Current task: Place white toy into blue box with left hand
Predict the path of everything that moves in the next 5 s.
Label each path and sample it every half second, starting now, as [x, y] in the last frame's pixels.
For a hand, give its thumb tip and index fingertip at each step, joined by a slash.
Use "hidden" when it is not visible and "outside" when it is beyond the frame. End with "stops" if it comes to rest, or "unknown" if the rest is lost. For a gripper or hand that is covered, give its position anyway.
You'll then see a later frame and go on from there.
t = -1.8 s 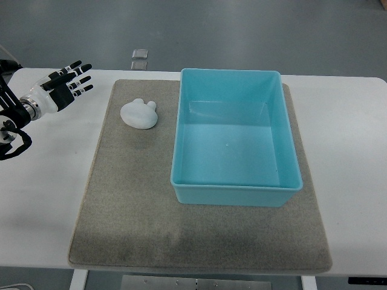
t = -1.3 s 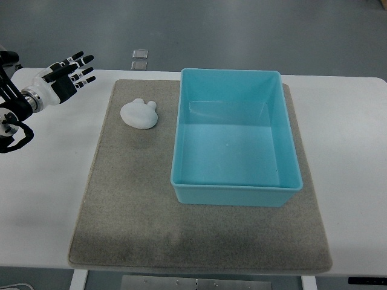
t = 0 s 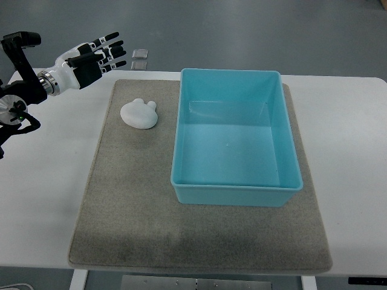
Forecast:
white bunny plush toy: [139, 114] [139, 114] [139, 114] [139, 114] [139, 115] [139, 116] [139, 114] [132, 95] [146, 73] [174, 55] [202, 72]
black and white robot hand: [103, 56]/[119, 33] [134, 82]/[137, 45] [133, 104]/[146, 61] [134, 118]/[152, 76] [136, 127]/[157, 91] [139, 133]/[160, 105] [143, 126]/[155, 105] [139, 103]/[144, 84] [153, 82]/[160, 61] [180, 66]/[191, 43] [208, 83]/[220, 62]

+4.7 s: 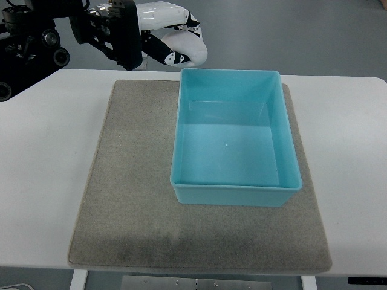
white bunny plush toy: [184, 48] [213, 86] [211, 121] [203, 154] [219, 157] [228, 158] stops
black and white robot hand: [190, 60]/[202, 37] [218, 98]/[231, 78] [217, 123]/[244, 91] [210, 141]/[251, 95] [205, 86]/[222, 41] [181, 48]/[190, 8] [133, 34]/[156, 7] [115, 40]/[138, 21] [95, 39]/[120, 21] [90, 37]/[115, 20] [85, 36]/[111, 18]

